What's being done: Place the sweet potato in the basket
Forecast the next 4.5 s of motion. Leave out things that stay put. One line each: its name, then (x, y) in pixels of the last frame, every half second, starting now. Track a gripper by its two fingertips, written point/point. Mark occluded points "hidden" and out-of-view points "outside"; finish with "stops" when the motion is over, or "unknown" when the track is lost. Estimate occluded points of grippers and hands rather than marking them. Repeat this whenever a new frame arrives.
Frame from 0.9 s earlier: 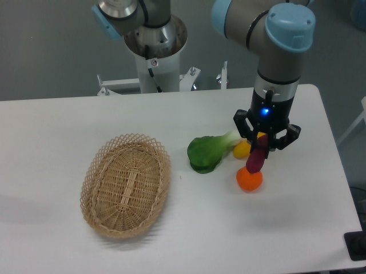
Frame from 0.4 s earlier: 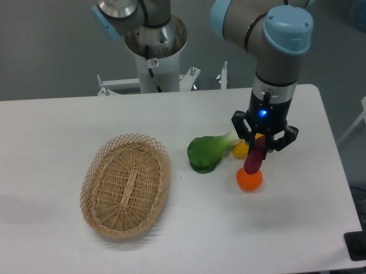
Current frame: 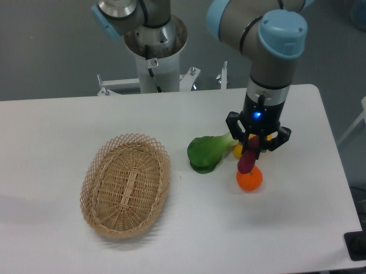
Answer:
purple sweet potato: (250, 155) (210, 163) (161, 182) (136, 187) (127, 190) stops
gripper: (258, 156)/(248, 153) (215, 163)/(205, 160) (162, 186)/(152, 184) (132, 196)/(124, 193) (131, 191)/(121, 187) (145, 199)/(117, 189) (174, 200)/(141, 194) (223, 184)/(188, 179) (259, 164)/(222, 157) (267, 148)/(232, 138)

